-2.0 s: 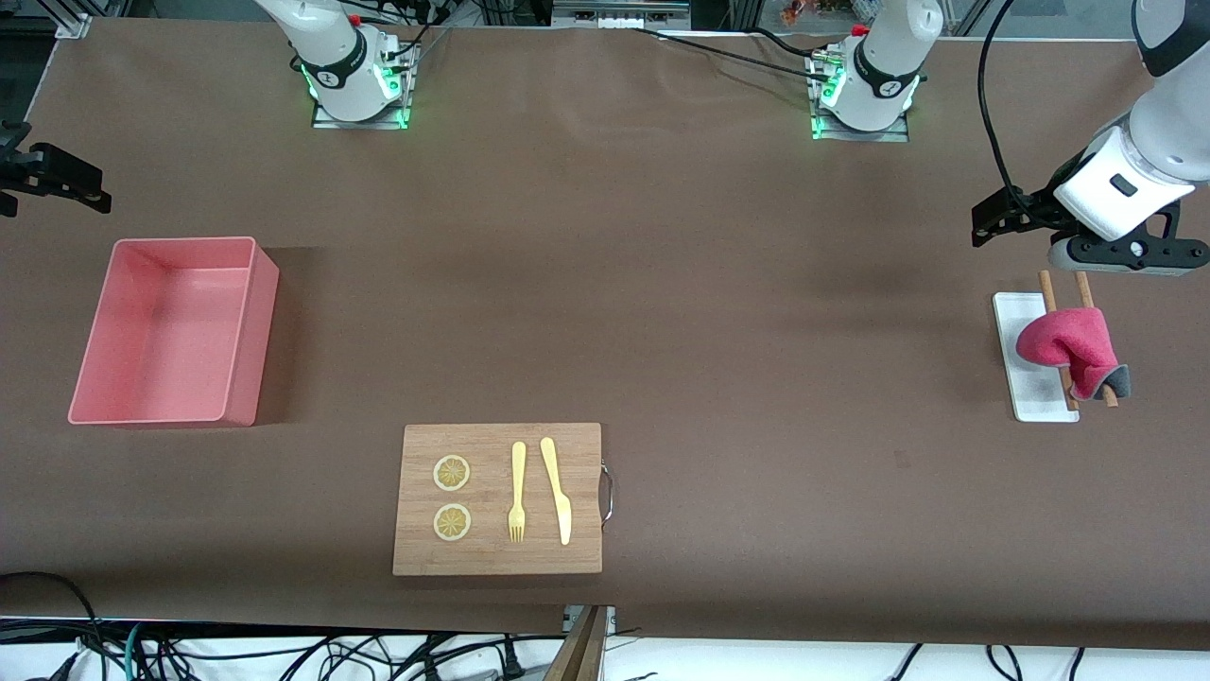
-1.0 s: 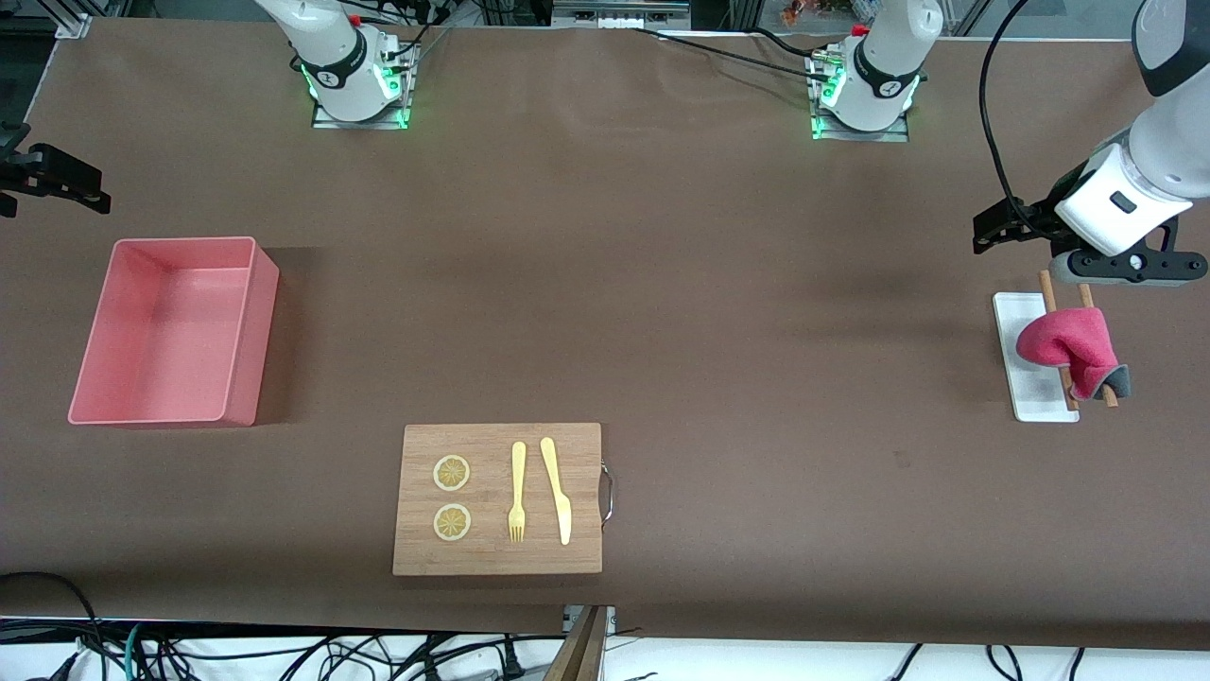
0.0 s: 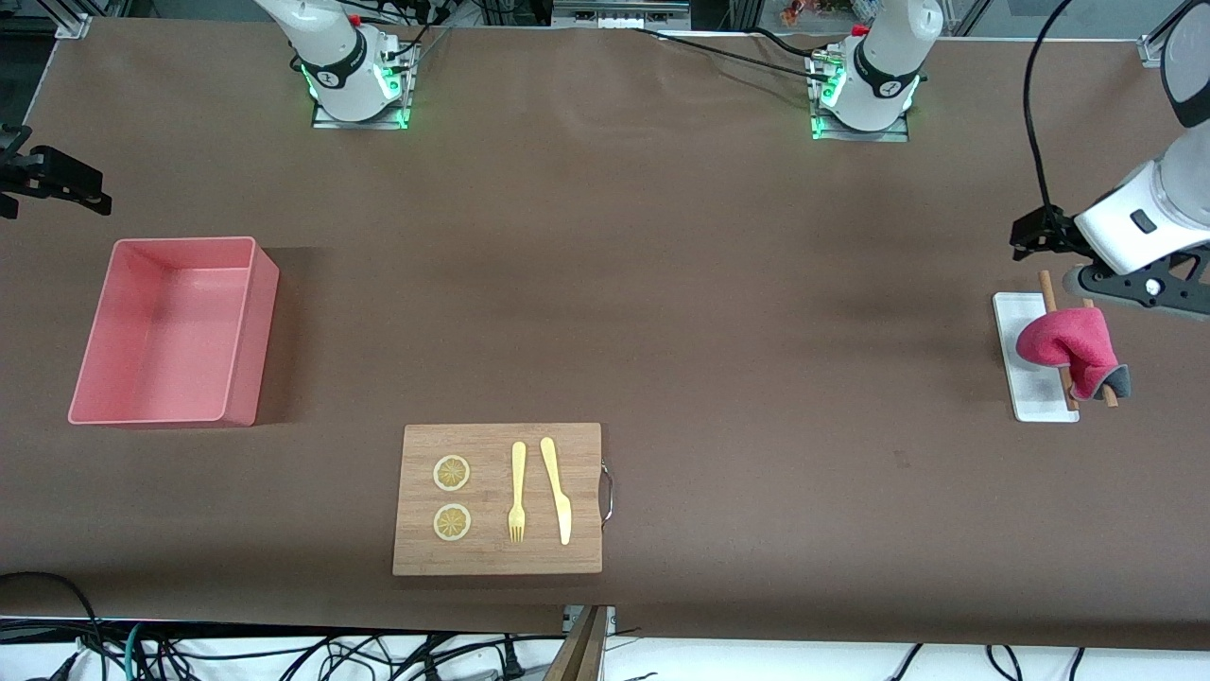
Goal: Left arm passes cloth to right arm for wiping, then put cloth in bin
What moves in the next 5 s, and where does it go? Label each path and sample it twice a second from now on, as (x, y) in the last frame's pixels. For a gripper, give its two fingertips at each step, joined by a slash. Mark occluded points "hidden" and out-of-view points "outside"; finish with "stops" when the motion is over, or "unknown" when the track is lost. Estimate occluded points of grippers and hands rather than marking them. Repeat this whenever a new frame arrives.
pink and grey cloth: (1074, 348) (1074, 348) (1074, 348) (1074, 348) (1074, 348) (1074, 348) (1074, 348) (1074, 348) (1072, 348) (1003, 350) (871, 354)
robot's left gripper: (1020, 254)/(1099, 270) (1059, 299)/(1134, 325) (1069, 340)/(1137, 370) (1052, 366)/(1113, 397) (1058, 377)/(1109, 408) (1062, 380)/(1103, 405) (1071, 385)/(1094, 400) (1075, 384)/(1094, 397) (1085, 385)/(1086, 385) (1039, 355)/(1040, 355) (910, 347)/(911, 347)
robot's right gripper: (18, 210)/(105, 207) (18, 211)/(105, 208) (17, 212)/(104, 210) (16, 213)/(103, 211) (16, 213)/(103, 211) (15, 216)/(102, 213) (19, 223)/(106, 220) (30, 233)/(115, 230) (48, 246)/(129, 242) (64, 256)/(142, 251) (95, 259)/(169, 256)

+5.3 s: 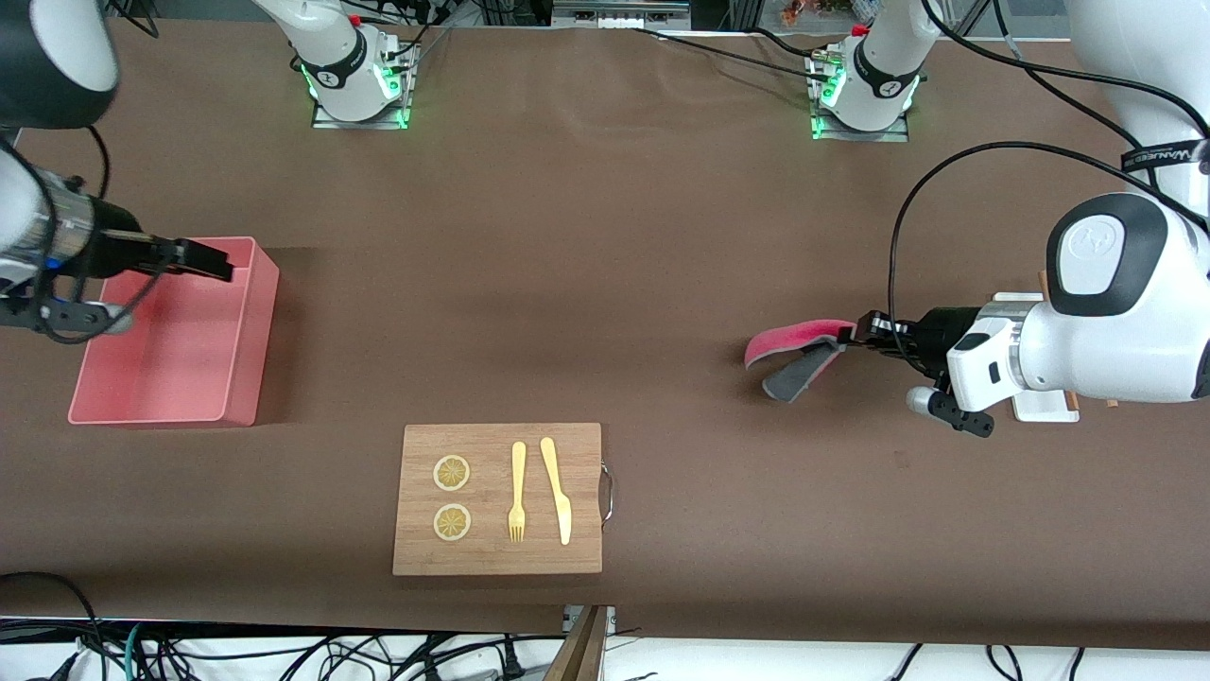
pink and grey cloth: (798, 356) (733, 375) (663, 353) (592, 323) (584, 313) (584, 315) (582, 317) (582, 316) (582, 317) (581, 319) (519, 314)
robot's left gripper: (841, 334)/(842, 334) (744, 349)/(744, 349) (682, 325)/(683, 325) (603, 288)/(603, 288) (575, 272)/(576, 273) (570, 268)/(571, 269) (571, 271)/(572, 271) (572, 272)/(573, 272) (573, 272)/(574, 273) (570, 274)/(579, 276) (576, 280)/(611, 287)
robot's right gripper: (160, 269)/(229, 275) (282, 300)/(343, 321) (377, 340)/(429, 369) (426, 359)/(473, 392) (470, 344)/(518, 374) (488, 345)/(536, 374) (512, 327)/(561, 353) (517, 320)/(538, 330) (526, 322)/(530, 325) (537, 311)/(538, 312) (535, 311)/(536, 311)

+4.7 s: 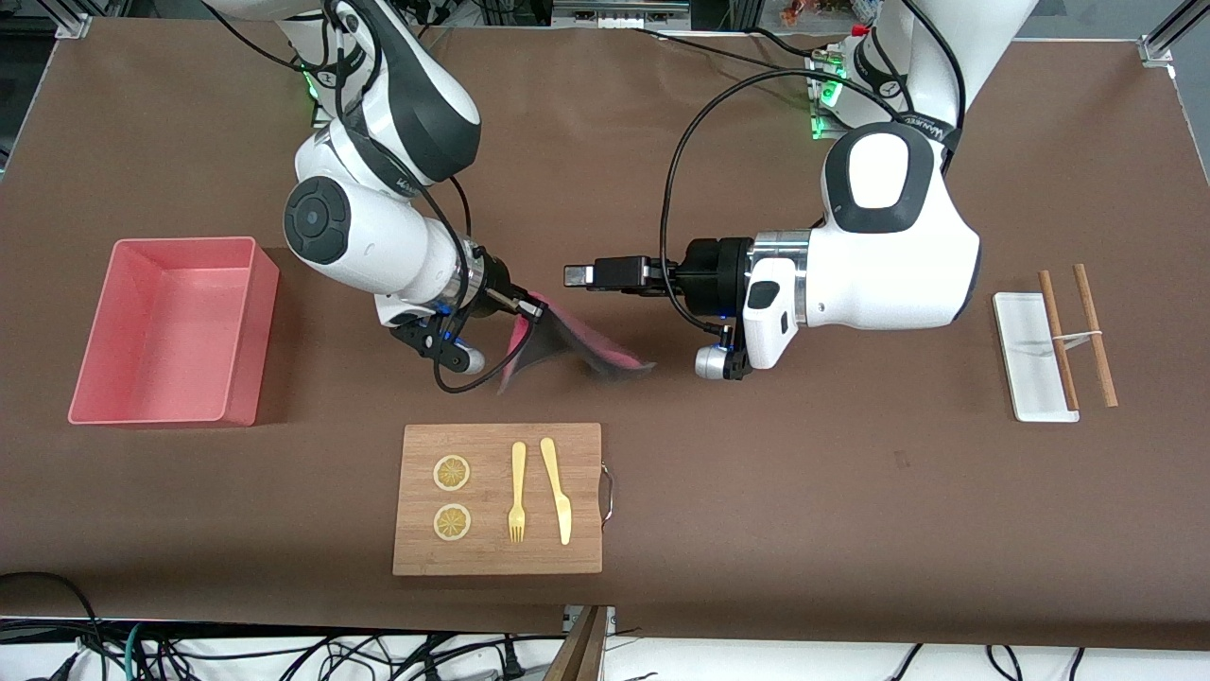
pink and grey cloth: (571, 344) (510, 317) (497, 338) (459, 326) (407, 327) (363, 338) (371, 338) (415, 347) (469, 360) (496, 366) (472, 363)
robot's left gripper: (567, 273)/(586, 277) (607, 293)/(650, 305) (750, 319)/(805, 334) (944, 315)/(1012, 336) (1010, 258)/(1093, 275) (1029, 249)/(1111, 261) (1018, 233)/(1100, 247) (1013, 239)/(1094, 253) stops
robot's right gripper: (538, 310)/(539, 310) (526, 312)/(527, 312) (472, 312)/(473, 312) (422, 324)/(423, 324) (330, 345)/(331, 345) (278, 352)/(279, 352) (351, 366)/(353, 366) (452, 368)/(453, 368) (529, 366)/(530, 367) (548, 358)/(549, 359) (475, 337)/(476, 337)

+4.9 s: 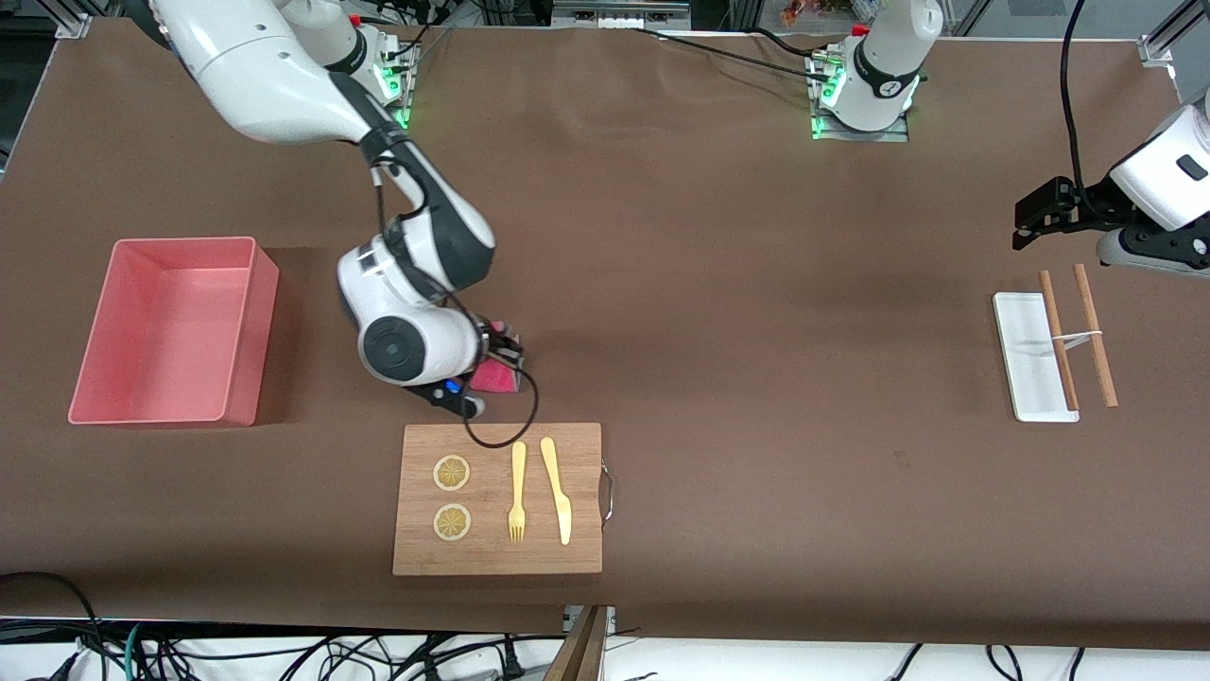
pink and grey cloth: (482, 363) (426, 362) (370, 362) (301, 346) (230, 312) (140, 273) (114, 288) (148, 315) (182, 342) stops
robot's right gripper: (498, 337)/(499, 337) (377, 354)/(378, 354) (316, 360)/(318, 360) (274, 350)/(275, 350) (191, 276)/(192, 276) (56, 236)/(57, 236) (76, 261)/(77, 261) (138, 297)/(139, 297) (164, 332)/(165, 332) (166, 341)/(182, 340) (87, 320)/(147, 314)

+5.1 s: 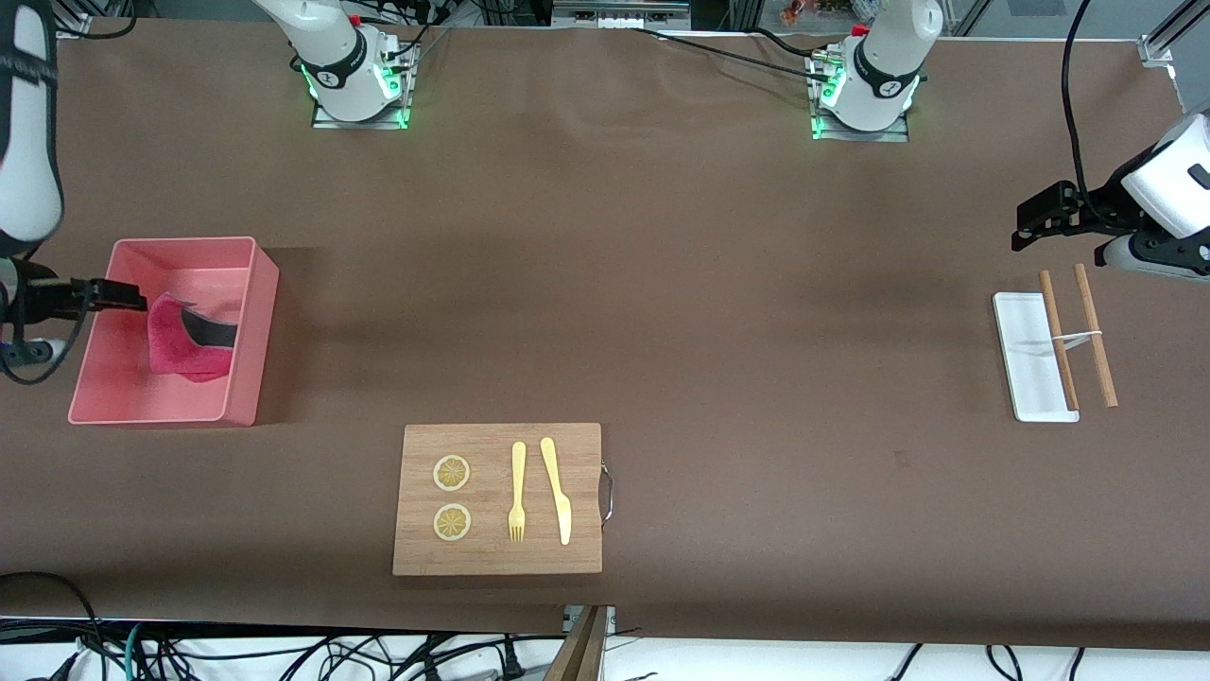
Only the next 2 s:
robot's right gripper: (76, 310)/(140, 302) (76, 263)/(147, 260) (67, 230)/(146, 230) (58, 225)/(141, 226) (74, 212)/(155, 219)

